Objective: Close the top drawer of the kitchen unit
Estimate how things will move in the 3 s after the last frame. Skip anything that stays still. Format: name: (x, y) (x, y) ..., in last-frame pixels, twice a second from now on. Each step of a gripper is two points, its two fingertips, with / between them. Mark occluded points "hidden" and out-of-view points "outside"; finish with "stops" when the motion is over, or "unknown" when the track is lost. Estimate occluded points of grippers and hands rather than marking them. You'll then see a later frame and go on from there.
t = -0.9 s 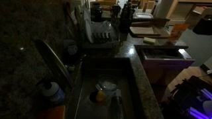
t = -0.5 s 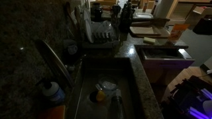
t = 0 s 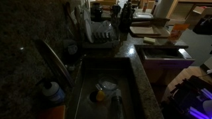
robot gripper: outside (209, 64)/(207, 63) (200, 66)/(198, 65) (190, 69)/(188, 67) (183, 72)/(181, 71) (178, 71)/(176, 70) (175, 70)/(173, 69)

